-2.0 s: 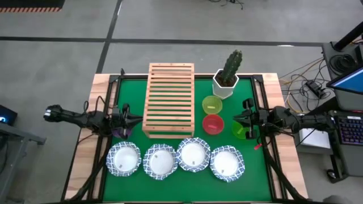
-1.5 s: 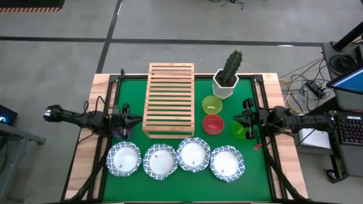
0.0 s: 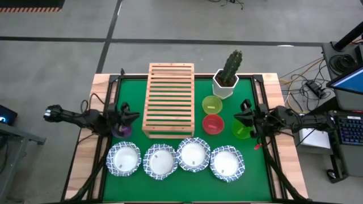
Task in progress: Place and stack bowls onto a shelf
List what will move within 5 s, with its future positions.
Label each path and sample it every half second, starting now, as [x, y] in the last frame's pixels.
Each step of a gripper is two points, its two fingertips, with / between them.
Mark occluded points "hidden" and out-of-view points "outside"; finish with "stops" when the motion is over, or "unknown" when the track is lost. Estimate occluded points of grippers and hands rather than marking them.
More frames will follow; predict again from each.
robot's left gripper: [140, 114]/[139, 115] [131, 101]/[130, 102] [130, 96]/[130, 97] stops
robot's right gripper: [231, 117]/[231, 117] [229, 111]/[229, 110] [220, 124]/[220, 123] [221, 144]/[221, 144] [223, 154]/[224, 153] [213, 166]/[214, 165] [224, 180]/[226, 176] [224, 182]/[225, 175] [220, 180]/[221, 174] [219, 181]/[220, 176] [222, 181]/[222, 181]

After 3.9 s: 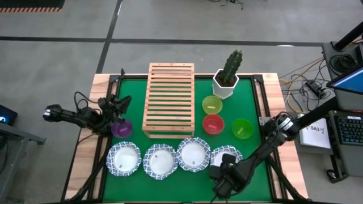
blue-patterned white paper bowl: [227, 163] [229, 164] [230, 165] [226, 157] [201, 115] [179, 80] [173, 76] [170, 76] [170, 76] [173, 76] [174, 77]
robot's right gripper: [220, 180]/[222, 173] [219, 181]/[220, 176] [220, 180]/[220, 180] [226, 174]/[226, 174] [205, 135]/[205, 135] [183, 91]/[183, 91] [178, 89]/[178, 89] [176, 88]/[176, 87] [176, 88]/[176, 86] [176, 89]/[176, 86] [176, 92]/[176, 84]

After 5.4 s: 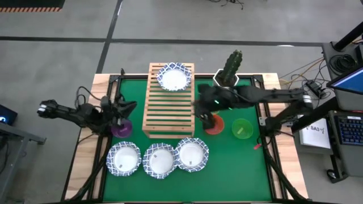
purple plastic bowl: [121, 128] [121, 128] [121, 128] [121, 128] [121, 128] [121, 126] [126, 112] [143, 101] [161, 105] [167, 108] [166, 108]
robot's left gripper: [138, 103]/[138, 104] [131, 116]/[132, 116] [126, 135]/[127, 136] [127, 132]/[130, 136] [128, 133]/[130, 135] [129, 134]/[129, 134] [127, 121]/[127, 121] [144, 106]/[144, 106] [164, 117]/[164, 117] [169, 119]/[169, 119] [164, 113]/[165, 119]
robot's right gripper: [192, 113]/[191, 106] [208, 132]/[207, 124] [208, 136]/[207, 128] [208, 136]/[207, 128] [208, 136]/[207, 128] [208, 136]/[207, 128] [208, 136]/[207, 128] [211, 141]/[210, 133] [215, 146]/[214, 138] stops

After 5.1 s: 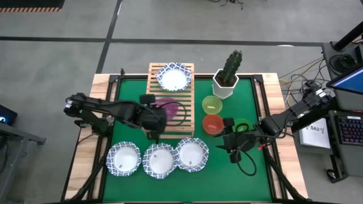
robot's left gripper: [159, 111]/[160, 117] [149, 106]/[149, 107] [157, 110]/[157, 110] [157, 112]/[157, 112] [157, 123]/[157, 123] [151, 121]/[151, 121] stops
robot's right gripper: [215, 146]/[214, 138] [215, 145]/[214, 137] [214, 144]/[213, 137] [213, 142]/[213, 134] [211, 138]/[211, 130] [203, 153]/[202, 145] [196, 169]/[195, 161] [199, 174]/[198, 167] [199, 172]/[197, 166] [198, 169]/[198, 169] [202, 167]/[202, 167]

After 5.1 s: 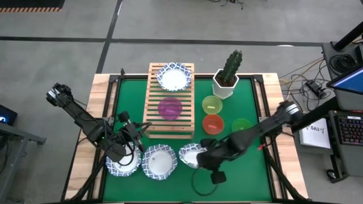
blue-patterned white paper bowl: [195, 156] [186, 117] [178, 81] [175, 73] stops
robot's left gripper: [151, 123]/[151, 123] [151, 123]/[151, 123] [151, 123]/[151, 123] [151, 123]/[151, 123] [151, 123]/[151, 123] [153, 128]/[153, 128] [156, 142]/[156, 142] [155, 134]/[155, 134] [154, 134]/[154, 134] [151, 143]/[151, 143] [137, 176]/[137, 176]
robot's right gripper: [204, 167]/[204, 167] [199, 140]/[199, 140] [184, 88]/[184, 88] [180, 85]/[180, 84] [180, 86]/[181, 80] [194, 101]/[193, 96] [207, 125]/[207, 125] [192, 91]/[192, 91] [180, 86]/[180, 86] [190, 95]/[190, 94] [209, 123]/[209, 123]

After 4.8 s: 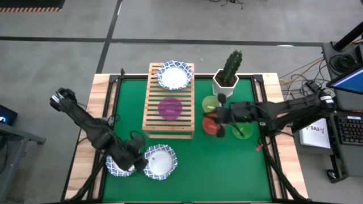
blue-patterned white paper bowl: [124, 159] [124, 159] [124, 159] [124, 159] [124, 159] [120, 160] [143, 154] [166, 111] [174, 71] [172, 70] [174, 74]
robot's left gripper: [145, 162]/[145, 162] [134, 181]/[136, 184] [132, 175]/[135, 181] [130, 171]/[132, 175] [130, 172]/[131, 172] [124, 173]/[124, 173] [144, 168]/[144, 168] [164, 127]/[164, 127] [168, 82]/[168, 82] [170, 78]/[170, 79] [172, 76]/[173, 80]
robot's right gripper: [202, 114]/[202, 114] [213, 125]/[213, 125] stops

